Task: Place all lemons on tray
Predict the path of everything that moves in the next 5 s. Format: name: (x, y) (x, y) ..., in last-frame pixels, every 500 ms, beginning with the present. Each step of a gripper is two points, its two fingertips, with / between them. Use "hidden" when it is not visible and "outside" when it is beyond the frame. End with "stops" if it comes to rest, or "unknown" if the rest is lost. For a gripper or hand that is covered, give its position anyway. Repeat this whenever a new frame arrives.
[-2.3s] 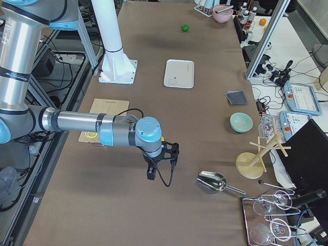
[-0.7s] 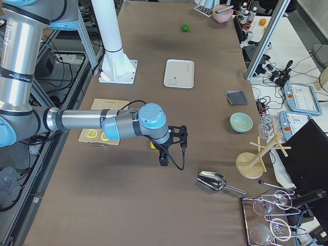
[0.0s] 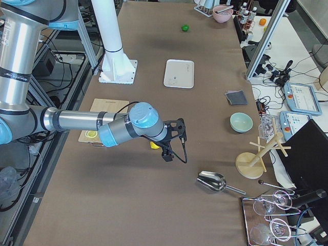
green lime: (185, 28) (185, 28) (185, 28) (185, 28) (185, 28) (185, 28) (185, 28) (186, 28) (186, 28) (189, 36) (188, 48)
robot's left gripper: outside outside/(189, 3) (196, 9)/(190, 12) (193, 15)/(188, 19) (190, 22)/(186, 25) (188, 24)/(184, 27) (187, 25)/(183, 29) (186, 27)/(183, 30) (188, 29)/(185, 31) (192, 37)/(190, 38) (185, 56)/(183, 58)
robot's right gripper: (170, 139)/(172, 157) (175, 129)/(180, 145) (176, 122)/(182, 136) stops

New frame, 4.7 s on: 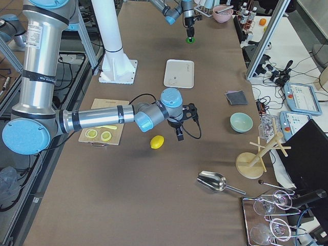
yellow lemon: (157, 142) (157, 142) (157, 142) (157, 142) (157, 142) (157, 142) (157, 142) (158, 141) (164, 130) (170, 120) (175, 107)
green lime: (190, 40) (187, 52) (183, 65) (179, 67) stops
robot's left gripper: (190, 43)/(189, 45) (182, 60)/(181, 61) (182, 60)/(180, 62) (187, 46)/(183, 48) (192, 30)/(187, 33) stops
robot's right gripper: (176, 124)/(180, 138) (176, 124)/(180, 138) (175, 125)/(180, 139) (170, 133)/(177, 147) (163, 134)/(173, 146) (161, 133)/(170, 143) (158, 134)/(167, 144) (154, 138)/(163, 147) (156, 140)/(162, 147) (166, 125)/(170, 133) (175, 94)/(175, 101)

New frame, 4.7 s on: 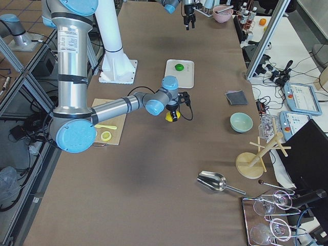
yellow lemon: (173, 116) (176, 103) (180, 89) (184, 76) stops
robot's left gripper: (192, 30)/(186, 32) (192, 30)/(186, 32) (192, 30)/(186, 32) (192, 30)/(187, 32) (191, 30)/(186, 32) (196, 21)/(191, 24) (201, 1)/(195, 6) outside/(187, 3) outside outside outside
robot's right gripper: (171, 114)/(174, 122) (177, 85)/(176, 92) (183, 73)/(180, 81) (185, 71)/(184, 81) (185, 101)/(187, 112) (177, 144)/(183, 159) (156, 171)/(159, 190) (150, 180)/(152, 200) (150, 183)/(151, 203) (150, 166)/(150, 186) (148, 163)/(149, 182)

